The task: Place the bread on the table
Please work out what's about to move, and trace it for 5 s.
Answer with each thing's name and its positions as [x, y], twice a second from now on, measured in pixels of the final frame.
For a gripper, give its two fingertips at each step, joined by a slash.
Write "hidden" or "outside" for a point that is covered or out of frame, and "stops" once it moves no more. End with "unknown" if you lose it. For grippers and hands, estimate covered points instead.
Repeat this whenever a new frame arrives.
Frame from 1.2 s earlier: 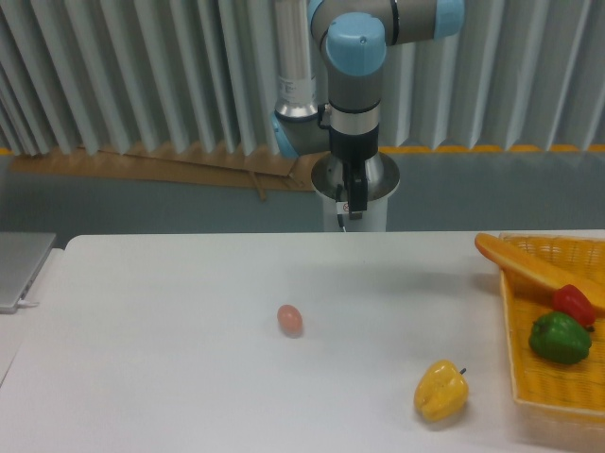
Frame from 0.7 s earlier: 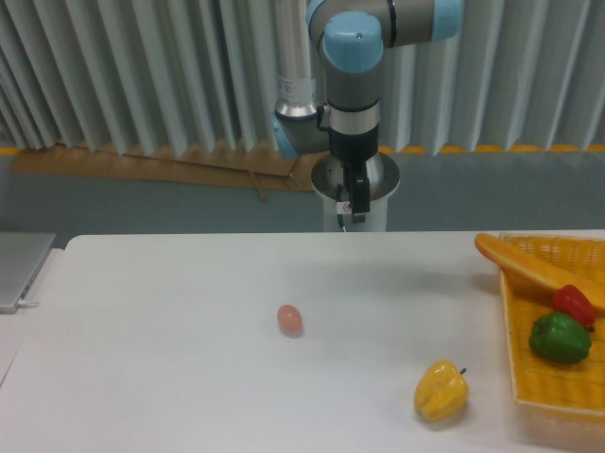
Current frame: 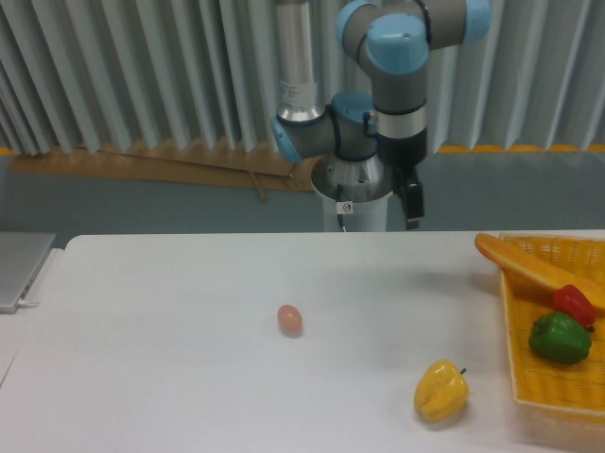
long baguette bread: [545, 274] [545, 274] [545, 274] [545, 274] [545, 274] [545, 274] [545, 274] [546, 274] [546, 276] [543, 274] [534, 265]
gripper: [415, 228]/[402, 195] [430, 234]/[422, 198] [454, 242]/[453, 206] [496, 257]/[498, 221] [523, 265]/[518, 230] [532, 283]/[535, 249] [546, 285]/[552, 252] [540, 290]/[544, 257] [534, 291]/[536, 276] [545, 284]/[546, 274] [543, 283]/[543, 272]

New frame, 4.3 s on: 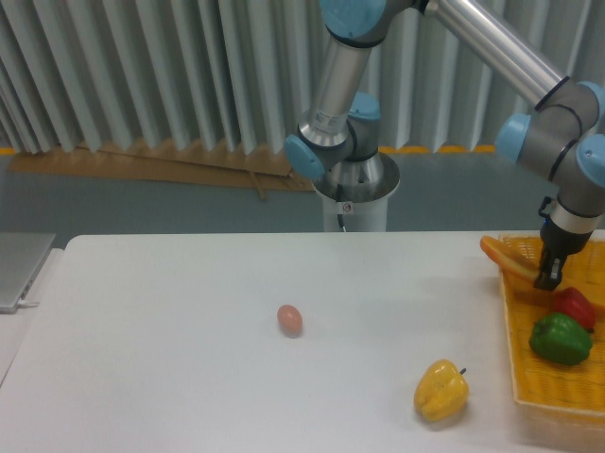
long baguette bread: [546, 277] [538, 269] [529, 260] [495, 254] [440, 249] [378, 258] [360, 289] [368, 315] [372, 339] [372, 341] [369, 366]
red bell pepper: [574, 308] [568, 307] [563, 305] [556, 303] [549, 301] stops
gripper: [539, 287]/[540, 276] [545, 284]/[546, 273] [532, 271]/[532, 260] [493, 260]/[491, 248] [437, 259]/[435, 247] [372, 265]/[369, 253] [350, 305]/[347, 292] [369, 328]/[365, 315] [372, 351]/[368, 338] [375, 362]/[365, 323] [375, 357]/[364, 316]

